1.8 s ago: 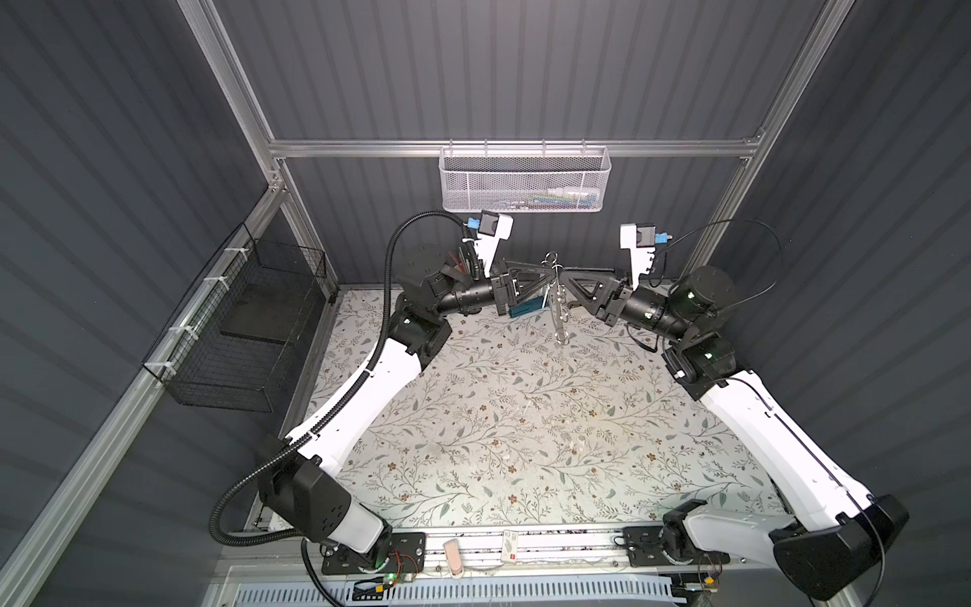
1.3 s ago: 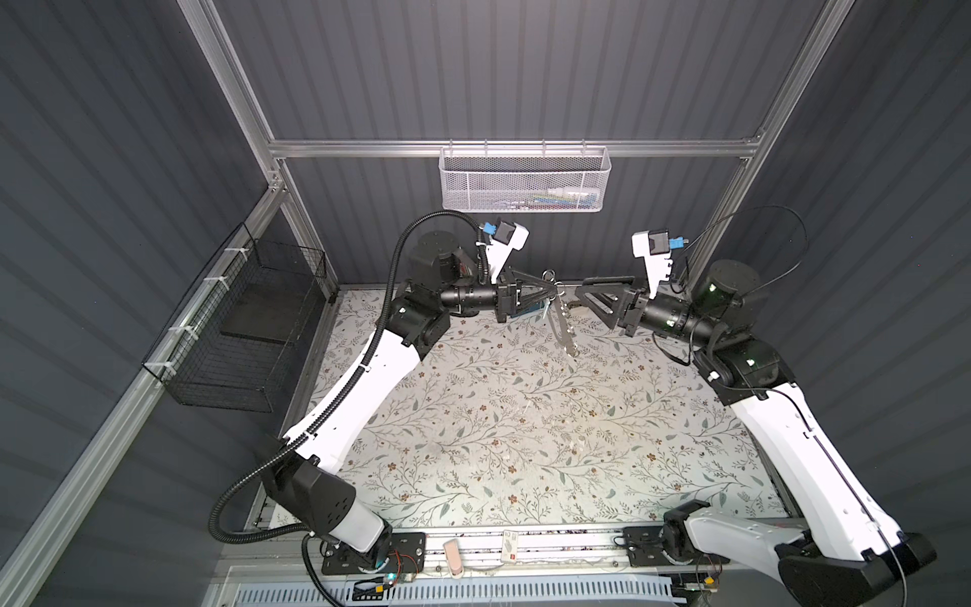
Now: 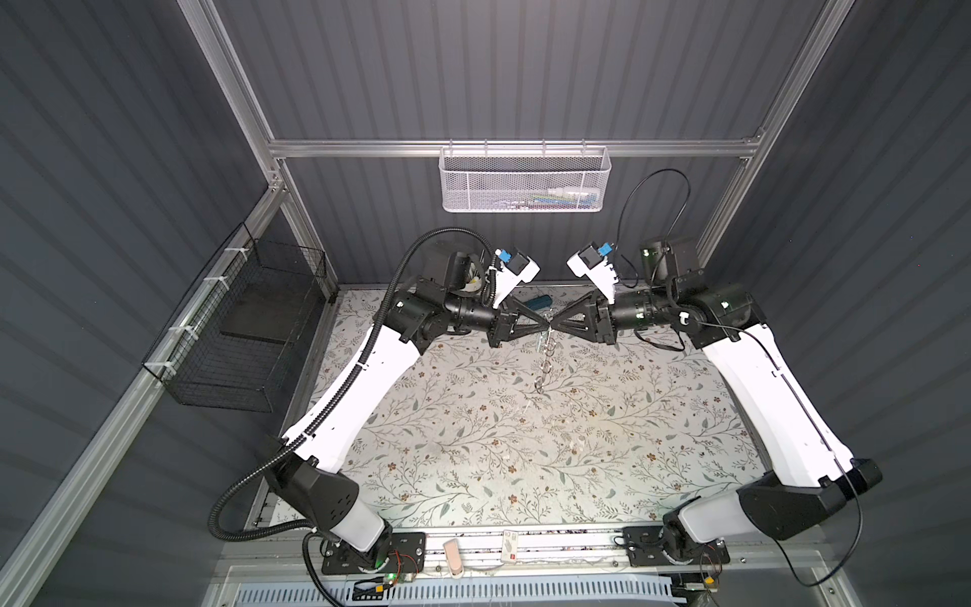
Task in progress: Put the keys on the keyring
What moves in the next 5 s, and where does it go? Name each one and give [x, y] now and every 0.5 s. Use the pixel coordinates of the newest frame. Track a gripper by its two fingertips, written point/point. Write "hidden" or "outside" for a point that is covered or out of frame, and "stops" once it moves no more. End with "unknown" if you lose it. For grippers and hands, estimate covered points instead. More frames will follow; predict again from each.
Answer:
metal keyring plate with rings: [545, 355] [546, 357] [547, 358] [548, 359] [548, 356] [557, 339] [561, 318] [558, 312] stops
key with mint-green head: [543, 337] [541, 339] [539, 340] [538, 341] [541, 340] [548, 323] [552, 302] stops
robot's left gripper: [547, 326]/[548, 326] [548, 328]/[548, 328] [548, 329]/[548, 329] [545, 328]/[547, 332] [549, 325]/[551, 329] [536, 299]/[543, 310] [542, 278]/[546, 282] [548, 279]/[550, 282] stops
robot's right gripper: [551, 324]/[553, 319] [550, 324]/[551, 322] [549, 326]/[549, 326] [549, 328]/[549, 328] [550, 324]/[550, 324] [556, 317]/[556, 317] [567, 283]/[567, 283] stops

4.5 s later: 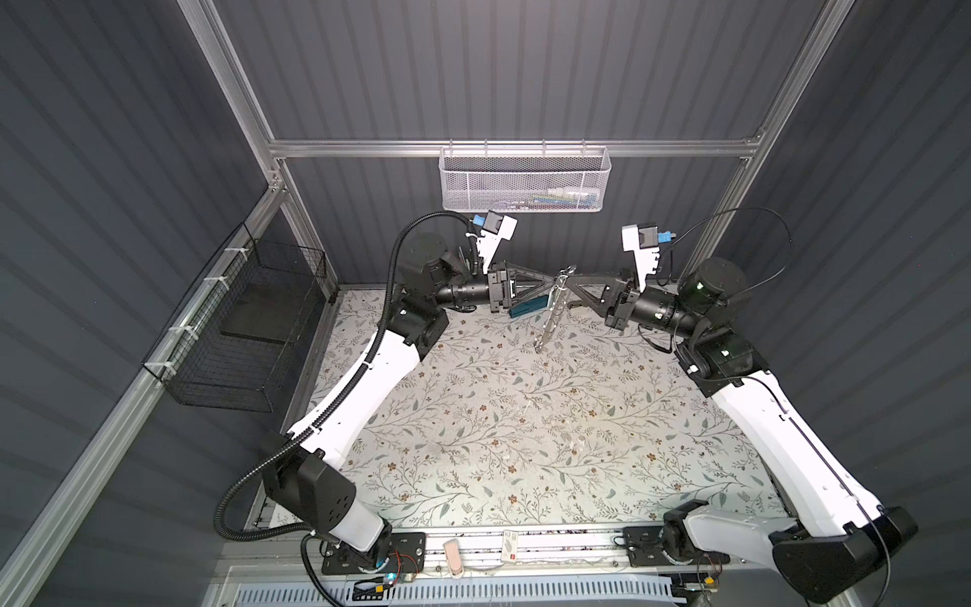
metal keyring plate with rings: [554, 313] [555, 311] [558, 313] [560, 315] [566, 316] [567, 317] [564, 317] [567, 317] [563, 324] [553, 334] [549, 350]
key with mint-green head: [552, 296] [552, 296] [554, 299] [555, 302] [555, 305] [558, 305] [556, 305] [558, 306] [554, 310] [547, 321] [544, 335]
robot's left gripper: [553, 281]/[553, 282] [553, 281]/[553, 281] [553, 283]/[553, 283] [555, 288]/[555, 289] [559, 293]/[559, 293] [554, 291]/[556, 294] [561, 283]/[563, 286] [565, 285]/[566, 287] [565, 287]/[566, 287] [555, 303]/[556, 303] [550, 326]/[550, 326]
robot's right gripper: [567, 281]/[567, 281] [566, 281]/[566, 281] [567, 283]/[567, 283] [570, 283]/[570, 283] [571, 283]/[571, 283] [572, 282]/[572, 282] [572, 283]/[572, 283] [573, 283]/[573, 283] [572, 284]/[572, 284] [578, 299]/[581, 295] [568, 312]/[570, 308]

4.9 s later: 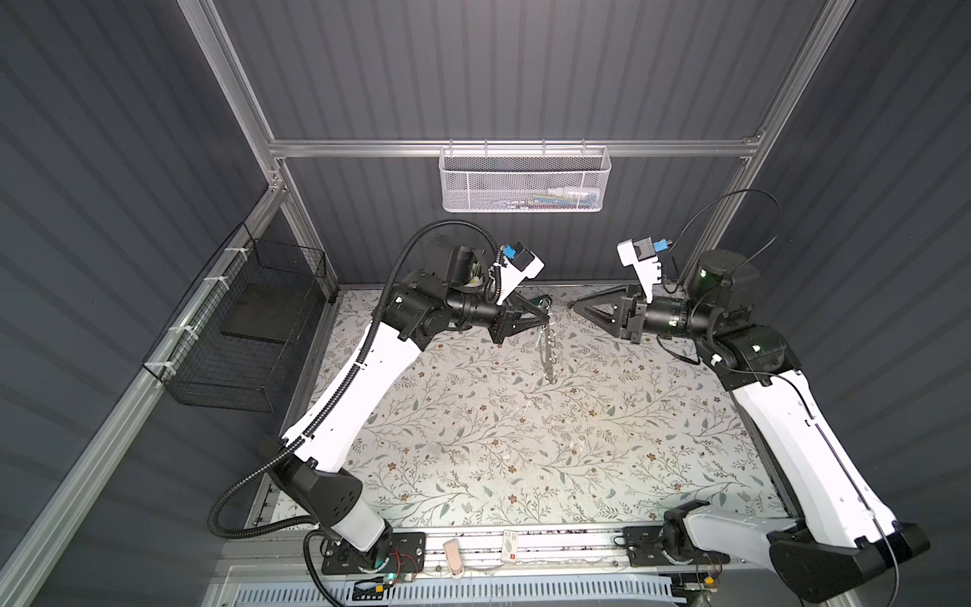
metal keyring plate with rings: [548, 343] [552, 363] [553, 363] [554, 348] [556, 332] [556, 319] [555, 314] stops
key with mint-green head: [543, 329] [546, 347] [548, 348] [549, 333] [550, 318] [551, 306] [550, 301] stops
robot's left gripper: [548, 320]/[548, 320] [550, 334]/[550, 334] [553, 339]/[554, 339] [553, 340]/[553, 341] [536, 296]/[544, 303] [539, 269]/[544, 272] [550, 277]/[553, 278] [553, 280]/[555, 281] stops
robot's right gripper: [574, 307]/[576, 303] [557, 330]/[559, 325] [555, 338]/[556, 335] [555, 338]/[555, 338] [559, 324]/[559, 324] [566, 285]/[566, 285] stops

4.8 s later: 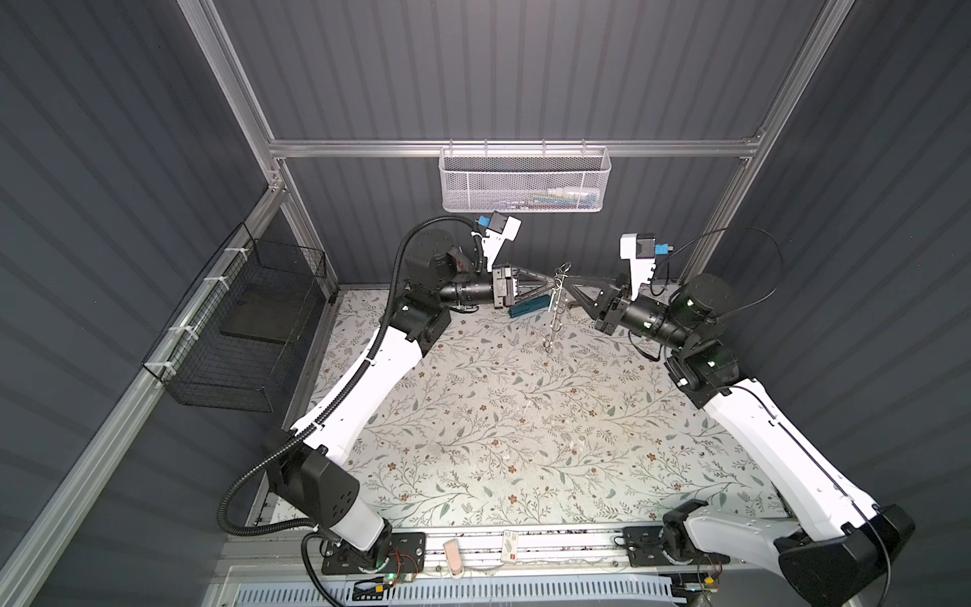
metal keyring plate with rings: [555, 310] [558, 310] [560, 310] [562, 310] [564, 309] [564, 310] [534, 356] [511, 392] stops
key with mint-green head: [551, 296] [550, 293] [549, 291] [551, 295] [554, 298] [554, 300] [521, 348] [495, 384] stops
robot's left gripper: [554, 283]/[554, 283] [560, 288]/[560, 288] [554, 283]/[557, 283] [552, 268]/[554, 269] [562, 276]/[563, 277] [563, 277]/[563, 277] [559, 292]/[559, 292] [511, 311]/[515, 312] [461, 330]/[469, 329] [450, 347]/[459, 345] [447, 352]/[456, 351]
robot's right gripper: [565, 281]/[565, 281] [567, 280]/[567, 280] [566, 279]/[566, 279] [566, 279]/[566, 279] [567, 277]/[567, 277] [567, 276]/[567, 276] [575, 287]/[577, 285] [569, 327]/[572, 325] [526, 366]/[534, 364] [500, 379]/[510, 376] [505, 398]/[518, 396]

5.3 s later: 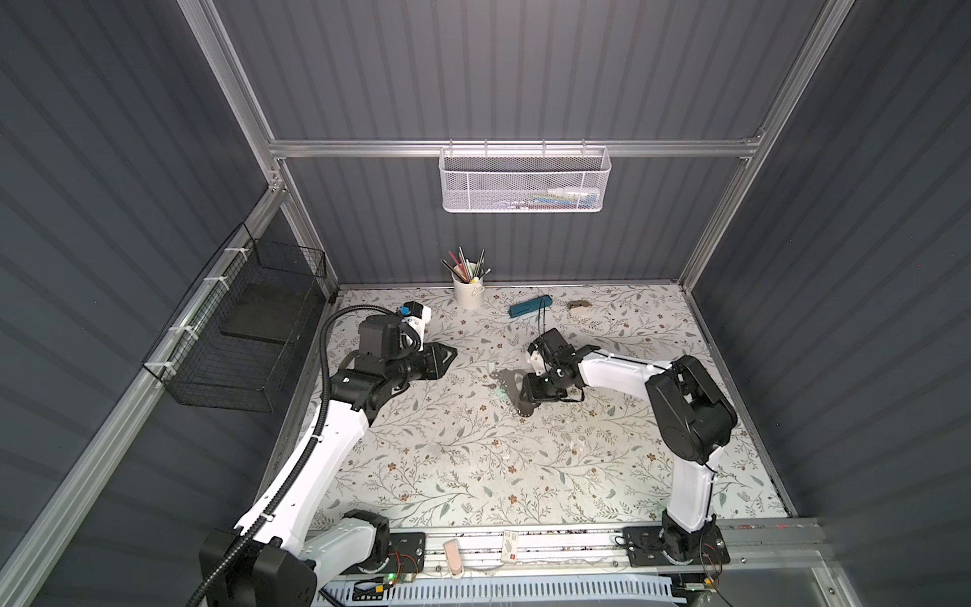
metal keyring plate with rings: [517, 392] [528, 395] [539, 399] [539, 399] [539, 399] [537, 399] [530, 395] [530, 375] [519, 344] [522, 332] [536, 340]
key with mint-green head: [499, 392] [505, 396] [511, 401] [511, 401] [511, 401] [511, 399] [519, 388] [525, 372] [522, 335] [517, 317] [525, 325]
robot's left gripper: [448, 353]/[456, 352] [449, 354]/[457, 353] [452, 358]/[460, 357] [453, 360]/[460, 360] [453, 360]/[460, 360] [453, 360]/[460, 360] [453, 360]/[460, 360] [454, 352]/[460, 352] [468, 305]/[474, 305] [506, 296]/[517, 303] [521, 304]/[535, 314]
robot's right gripper: [521, 395]/[534, 395] [541, 404]/[555, 404] [517, 366]/[527, 364] [516, 383]/[523, 381] [518, 387]/[524, 385] [518, 388]/[522, 388] [520, 381]/[520, 381] [523, 358]/[523, 358] [531, 319]/[531, 319] [530, 305]/[530, 305] [527, 311]/[527, 311]

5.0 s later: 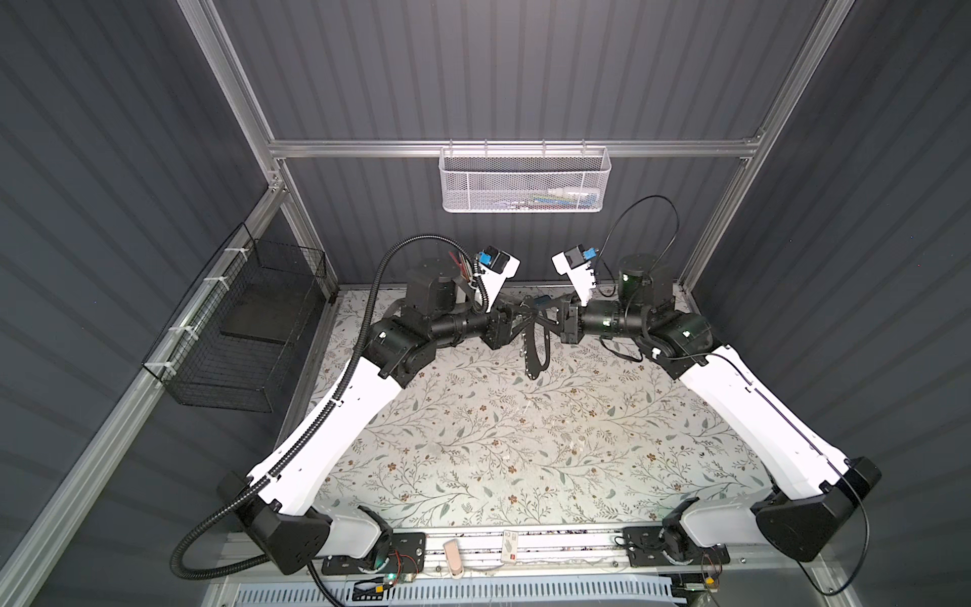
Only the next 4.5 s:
metal keyring plate with rings: [536, 340] [525, 348] [517, 348] [516, 348] [514, 350] [513, 344] [515, 333] [519, 332] stops
robot's left gripper: [521, 304]/[535, 314] [506, 297]/[520, 305] [513, 306]/[526, 317] [507, 306]/[519, 315] [501, 299]/[513, 306] [503, 298]/[513, 303] [509, 294]/[516, 297] [519, 300]/[520, 301] stops

